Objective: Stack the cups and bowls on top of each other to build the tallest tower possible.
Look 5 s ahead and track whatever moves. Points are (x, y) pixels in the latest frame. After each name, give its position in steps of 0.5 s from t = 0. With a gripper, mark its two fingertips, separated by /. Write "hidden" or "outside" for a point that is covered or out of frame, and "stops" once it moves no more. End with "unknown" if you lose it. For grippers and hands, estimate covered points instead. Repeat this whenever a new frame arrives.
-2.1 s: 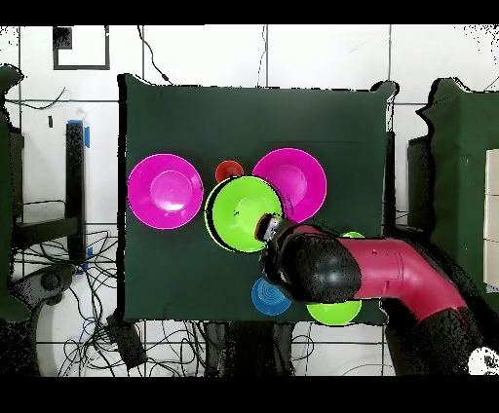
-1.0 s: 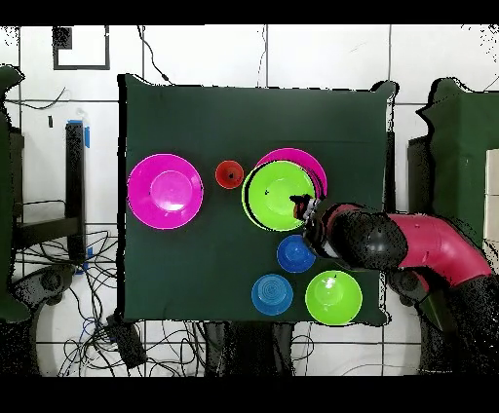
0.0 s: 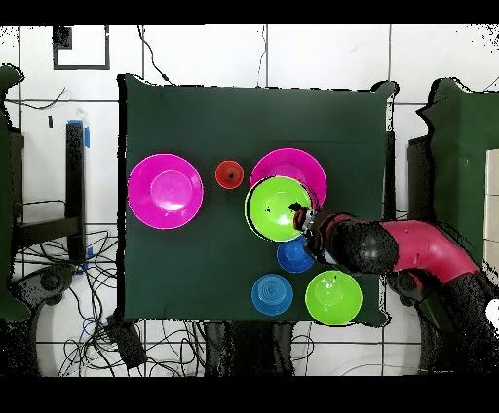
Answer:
lime green bowl: (278, 209) (277, 204) (281, 196) (281, 197) (279, 197) (286, 195) (294, 193) stops
gripper: (307, 214)/(307, 214) (304, 209)/(304, 209) (307, 200)/(307, 200) (306, 199)/(306, 199) (302, 200)/(302, 200) (310, 196)/(310, 196) (318, 195)/(318, 195) (314, 194)/(327, 197) (314, 194)/(327, 197) (313, 197)/(326, 199) (304, 201)/(318, 202)

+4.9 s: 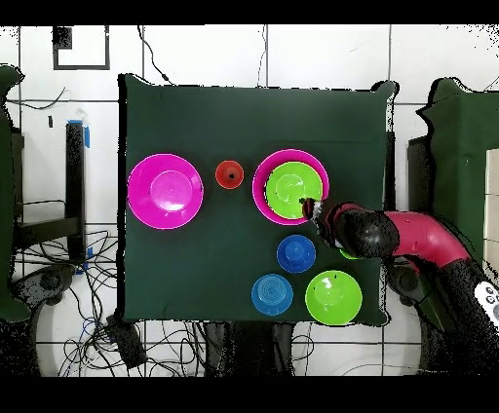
large pink bowl: (165, 191) (165, 191) (165, 191) (165, 191) (165, 191) (165, 191) (165, 191) (181, 205) (189, 202) stops
gripper: (307, 201)/(321, 202) (285, 203)/(299, 205) (257, 207)/(271, 211) (235, 216)/(249, 221) (209, 213)/(223, 218) (191, 208)/(205, 214) (193, 209)/(206, 215) (207, 210)/(218, 217) (215, 210)/(218, 211) (215, 209)/(218, 211) (224, 212)/(224, 212)

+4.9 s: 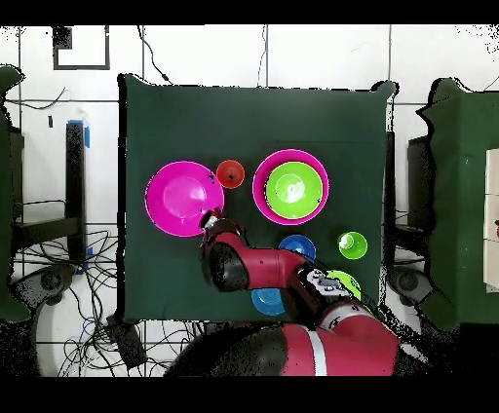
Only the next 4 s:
large pink bowl: (185, 199) (203, 207) (215, 211) (230, 211) (242, 216) (240, 220) (243, 215) (254, 208) (265, 209)
gripper: (221, 210)/(222, 211) (235, 221)/(235, 221) (249, 226)/(249, 226) (264, 226)/(264, 226) (278, 235)/(278, 235) (276, 241)/(276, 241) (279, 233)/(279, 233) (292, 220)/(292, 220) (310, 219)/(310, 219)

